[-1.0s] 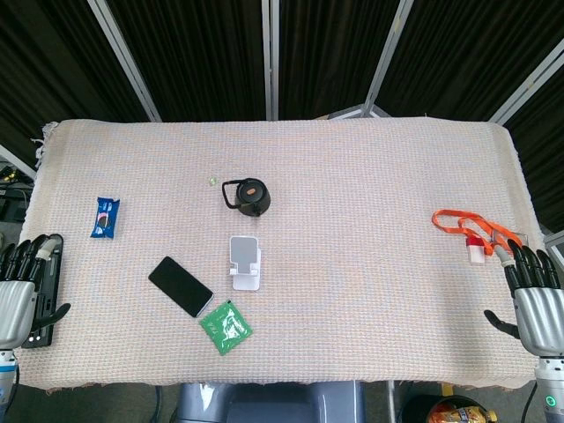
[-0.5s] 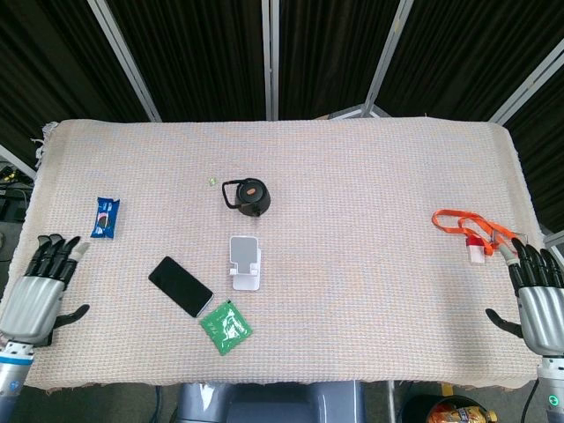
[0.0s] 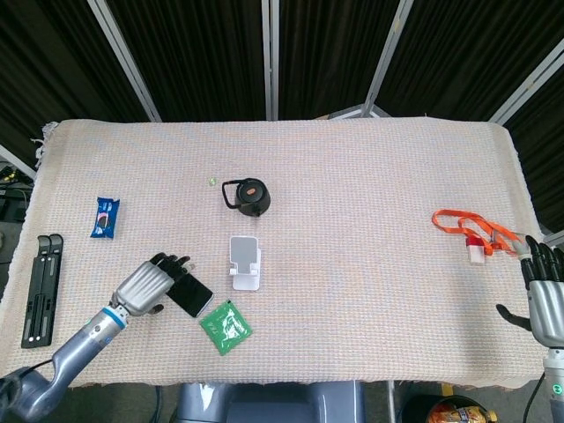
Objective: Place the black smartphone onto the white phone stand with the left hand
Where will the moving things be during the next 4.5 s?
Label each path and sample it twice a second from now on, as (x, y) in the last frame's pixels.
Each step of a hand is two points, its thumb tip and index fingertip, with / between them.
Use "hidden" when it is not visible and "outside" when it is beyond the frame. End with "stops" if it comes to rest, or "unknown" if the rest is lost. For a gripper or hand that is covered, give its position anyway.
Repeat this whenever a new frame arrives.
black smartphone: (181, 286) (181, 287) (183, 273) (201, 256) (227, 243) (233, 238) stops
left robot hand: (162, 308)/(193, 266) (167, 305)/(197, 277) (165, 295)/(190, 268) (184, 278)/(210, 260) (221, 265)/(245, 257) (225, 258)/(251, 254) (225, 260)/(254, 262) (224, 262)/(262, 260) (191, 258)/(226, 226) (130, 252)/(130, 192)
right robot hand: (497, 306)/(514, 241) (494, 306)/(510, 241) (493, 307)/(511, 241) (498, 306)/(517, 241) (508, 304)/(529, 239) (513, 304)/(536, 240) (516, 304)/(540, 241) (513, 305)/(536, 241) (504, 307)/(524, 241) (498, 308)/(517, 241)

